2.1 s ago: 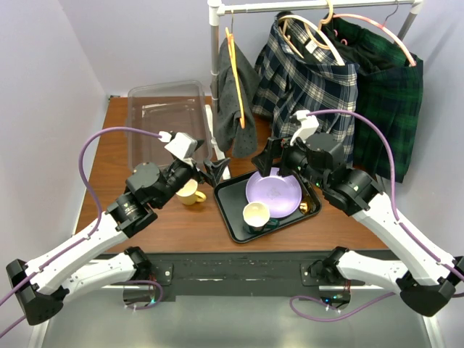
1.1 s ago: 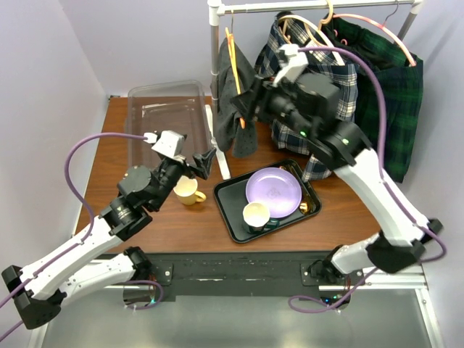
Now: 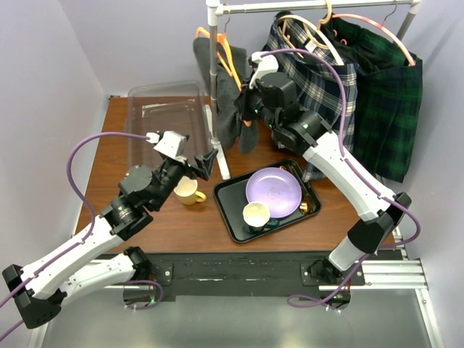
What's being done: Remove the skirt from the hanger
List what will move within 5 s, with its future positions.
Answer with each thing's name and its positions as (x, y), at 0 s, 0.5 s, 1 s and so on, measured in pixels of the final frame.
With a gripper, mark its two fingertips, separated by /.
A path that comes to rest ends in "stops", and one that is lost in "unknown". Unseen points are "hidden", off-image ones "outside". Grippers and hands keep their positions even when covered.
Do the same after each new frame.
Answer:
grey dotted skirt: (228, 92) (242, 88) (250, 93) (259, 136) (247, 150) (250, 152) (246, 148) (195, 133) (182, 128) (136, 125) (89, 127)
orange hanger: (226, 70) (246, 65) (261, 72) (266, 111) (264, 123) (266, 128) (273, 127) (270, 127) (276, 127) (282, 123) (289, 121)
robot's left gripper: (190, 136)/(217, 149) (194, 138)/(220, 152) (202, 140)/(227, 159) (239, 142)/(255, 169) (264, 164)/(273, 192) (265, 172)/(268, 178) (232, 156)/(232, 156) (119, 107)/(119, 107) (127, 93)/(127, 93) (20, 91)/(20, 91) (89, 43)/(89, 43)
robot's right gripper: (236, 102)/(236, 102) (251, 97)/(252, 97) (265, 100)/(265, 100) (275, 146)/(275, 146) (276, 158)/(276, 158) (275, 161)/(275, 161) (283, 161)/(283, 161) (285, 163)/(285, 163) (290, 163)/(290, 163) (292, 161)/(292, 161) (296, 162)/(296, 162)

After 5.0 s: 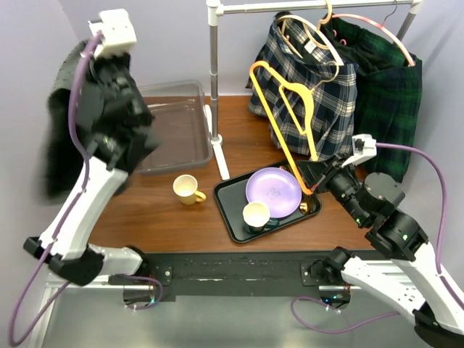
grey dotted skirt: (86, 127) (150, 77) (139, 124) (159, 122) (168, 130) (169, 136) stops
orange hanger: (289, 120) (289, 122) (290, 123) (290, 124) (290, 125) (288, 127) (284, 131) (280, 129) (274, 114) (269, 85) (253, 63)
robot's left gripper: (87, 40)/(87, 40) (97, 19)/(97, 19) (130, 57)/(130, 57) (152, 57)/(152, 57) (157, 104)/(157, 104) (152, 127)/(161, 124) (132, 92)/(155, 84) (167, 132)/(170, 132) (157, 118)/(174, 111) (155, 97)/(181, 98) (156, 113)/(181, 116)
robot's right gripper: (297, 162)/(297, 162) (297, 163)/(298, 163) (299, 164)/(299, 164) (299, 165)/(299, 165) (298, 166)/(298, 166) (297, 166)/(298, 166) (294, 167)/(294, 167) (291, 166)/(291, 166) (283, 148)/(283, 148) (280, 120)/(280, 120) (262, 102)/(263, 102)

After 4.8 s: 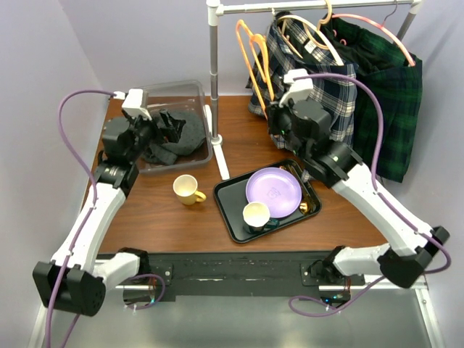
orange hanger: (257, 65) (247, 59) (243, 62) (248, 69) (246, 67) (246, 65) (246, 67) (247, 66) (246, 66) stops
navy and white plaid skirt: (307, 98) (307, 98) (307, 98) (307, 98) (307, 98) (307, 98) (305, 98) (302, 96) (300, 95) (300, 94) (304, 89)
beige hanger: (315, 52) (315, 52) (315, 52) (315, 52) (315, 52) (315, 52) (313, 52) (313, 49) (313, 48) (314, 46) (321, 40)
robot's right gripper: (267, 108)/(268, 108) (257, 97)/(257, 97) (253, 102)/(271, 99) (293, 103)/(317, 98) (331, 59)/(356, 57) (329, 57)/(352, 52) (320, 59)/(335, 55) (321, 57)/(326, 56) (320, 56)/(324, 56) (321, 53)/(325, 53) (330, 46)/(334, 45)

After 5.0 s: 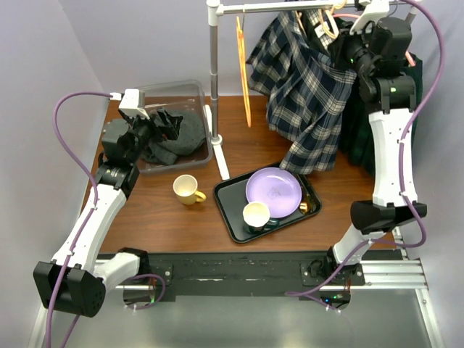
navy and white plaid skirt: (304, 88) (317, 107) (323, 131) (325, 143) (325, 142) (328, 142) (328, 128) (321, 107) (264, 146) (250, 145) (265, 132)
beige hanger: (322, 40) (336, 54) (352, 74) (359, 88) (360, 87) (365, 84) (366, 60) (380, 53) (394, 70) (391, 82) (355, 93)
robot's left gripper: (156, 115)/(181, 116) (155, 115)/(180, 116) (177, 113)/(199, 123) (254, 129)/(273, 157) (304, 156)/(321, 187) (327, 166)/(338, 188) (311, 163)/(311, 163) (284, 144)/(284, 144) (263, 130)/(263, 130) (269, 62)/(269, 62) (267, 48)/(267, 48)
robot's right gripper: (331, 45)/(335, 45) (341, 65)/(345, 65) (356, 94)/(360, 95) (352, 104)/(355, 106) (356, 92)/(359, 94) (356, 93)/(359, 96) (361, 60)/(363, 62) (374, 56)/(377, 59) (389, 60)/(392, 61) (377, 83)/(380, 83) (349, 97)/(352, 97)

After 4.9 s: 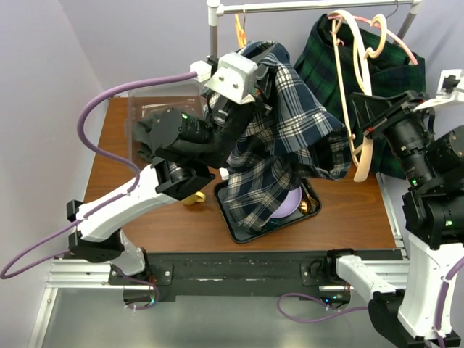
navy and white plaid skirt: (276, 134) (219, 123) (144, 119) (147, 98) (105, 94) (115, 85) (115, 79) (141, 96) (159, 120) (165, 128) (167, 124)
beige hanger: (357, 90) (345, 105) (327, 88) (322, 64) (315, 59) (306, 60) (311, 59) (308, 59) (309, 59) (313, 61) (307, 60)
robot's left gripper: (276, 48)/(276, 48) (158, 25)/(158, 25) (139, 17)/(139, 17) (89, 8)/(89, 8) (62, 3)/(62, 3) outside outside (133, 39)/(133, 39) (125, 82)/(125, 82) (168, 134)/(168, 133) (138, 96)/(161, 87)
robot's right gripper: (352, 94)/(355, 94) (341, 104)/(344, 105) (325, 83)/(327, 83) (320, 57)/(322, 58) (310, 52)/(313, 53) (304, 65)/(326, 75) (313, 102)/(333, 109) (315, 107)/(333, 112) (312, 116)/(330, 117) (313, 122)/(332, 123) (315, 126)/(334, 126)

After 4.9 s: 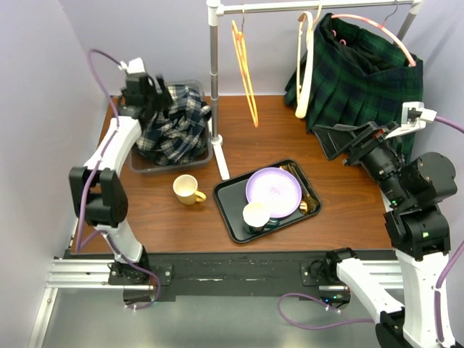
robot's left gripper: (146, 105)/(168, 96) (103, 131)/(119, 116) (115, 129)/(123, 119) (122, 117)/(122, 117) (178, 115)/(178, 115) (159, 125)/(169, 119) (151, 96)/(167, 89) (185, 134)/(192, 131) (161, 93)/(182, 86) (155, 124)/(179, 124) (150, 119)/(175, 119)
robot's right gripper: (314, 125)/(333, 125) (314, 128)/(333, 127) (314, 128)/(333, 127) (315, 127)/(334, 126) (314, 128)/(334, 126) (314, 129)/(334, 127) (315, 131)/(335, 129) (316, 129)/(336, 129) (318, 116)/(343, 120) (328, 75)/(363, 76) (382, 46)/(423, 46)

